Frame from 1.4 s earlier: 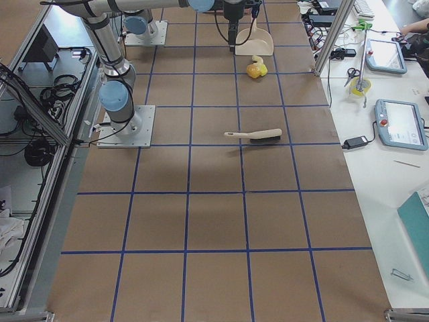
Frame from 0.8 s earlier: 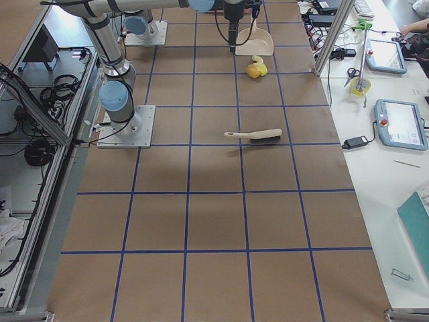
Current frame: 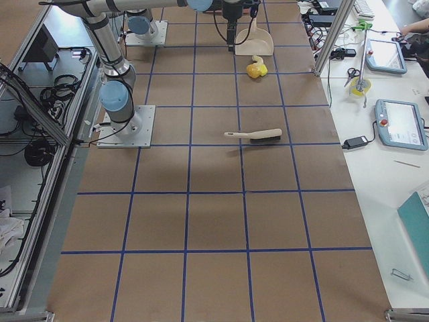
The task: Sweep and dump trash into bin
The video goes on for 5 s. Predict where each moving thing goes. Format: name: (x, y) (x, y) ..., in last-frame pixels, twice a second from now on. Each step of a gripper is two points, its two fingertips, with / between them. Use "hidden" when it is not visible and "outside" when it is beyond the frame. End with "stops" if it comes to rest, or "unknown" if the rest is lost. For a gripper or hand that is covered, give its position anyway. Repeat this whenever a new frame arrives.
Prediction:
robot's left gripper: outside outside (246, 3)/(234, 6) (259, 15)/(245, 16) (260, 22)/(246, 23) (259, 23)/(246, 23) (256, 24)/(251, 24) stops
robot's right gripper: (233, 38)/(231, 51) (230, 42)/(230, 54) (232, 53)/(235, 66) (230, 70)/(237, 85) (231, 96)/(238, 111) (234, 114)/(240, 130) (237, 125)/(242, 141) (236, 128)/(241, 144) (234, 131)/(238, 145) (234, 134)/(237, 143) (235, 135)/(237, 142)

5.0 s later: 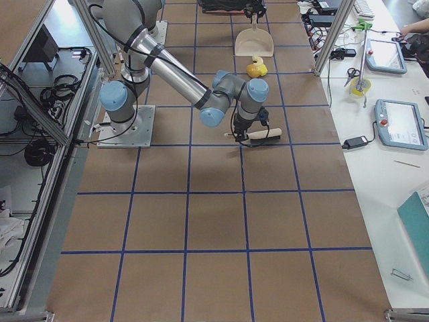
cream hand brush with black bristles: (258, 136) (259, 122) (260, 108) (261, 94) (258, 86) (255, 78) (254, 71) (254, 65) (253, 59) (251, 52) (250, 48)
orange-brown lumpy food piece: (253, 71) (253, 71) (253, 71) (253, 71) (252, 70) (252, 69) (252, 64) (252, 58) (251, 53) (251, 46) (250, 45)
yellow sponge piece: (261, 69) (261, 69) (261, 69) (261, 69) (261, 69) (261, 69) (261, 64) (260, 58) (260, 53) (261, 48) (260, 48)
pale curved bread piece: (258, 60) hidden hidden hidden hidden (258, 60) (261, 56) (263, 52) (265, 49) (265, 44) (265, 44)
robot's right gripper: (235, 135)/(237, 142) (236, 135)/(237, 140) (243, 115)/(244, 119) (240, 89)/(240, 92) (236, 77)/(236, 80) (235, 73)/(235, 77) (236, 70)/(236, 73) (237, 62)/(237, 65) (235, 55)/(235, 58) (233, 48)/(233, 51) (229, 41)/(228, 44)

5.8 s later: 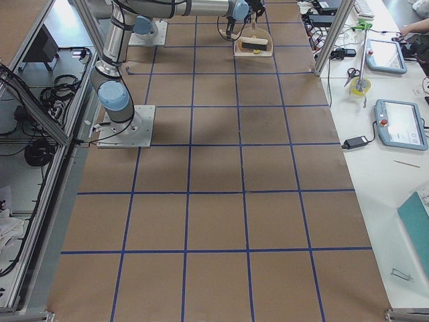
cream hand brush with black bristles: (248, 42) (256, 56) (263, 69) (266, 86) (266, 105) (265, 118) (264, 127) (263, 132) stops
beige dustpan: (253, 43) (253, 30) (253, 17) hidden hidden hidden hidden hidden hidden hidden hidden
robot's left gripper: (256, 23)/(251, 23) (256, 23)/(252, 23) (254, 11)/(249, 11) outside outside outside outside outside outside outside outside
robot's right gripper: (230, 36)/(229, 39) (232, 41)/(231, 44) (243, 59)/(242, 62) (246, 83)/(246, 87) (244, 104)/(244, 108) (240, 119)/(241, 123) (241, 126)/(241, 130) (241, 129)/(241, 134) (241, 130)/(241, 134) (246, 120)/(246, 133) (246, 95)/(247, 110)

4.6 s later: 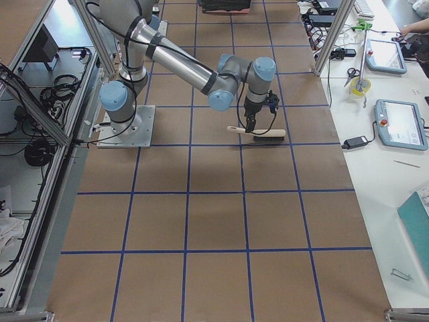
beige dustpan: hidden hidden (268, 19) (258, 37) (257, 40) stops
robot's left gripper: outside outside (271, 6)/(266, 7) (261, 21)/(256, 21) (259, 23)/(254, 23) (258, 24)/(253, 24) (263, 18)/(249, 20) outside/(246, 2) outside outside outside
robot's right gripper: (247, 118)/(247, 132) (246, 90)/(246, 105) (238, 60)/(239, 73) (230, 48)/(231, 61) stops

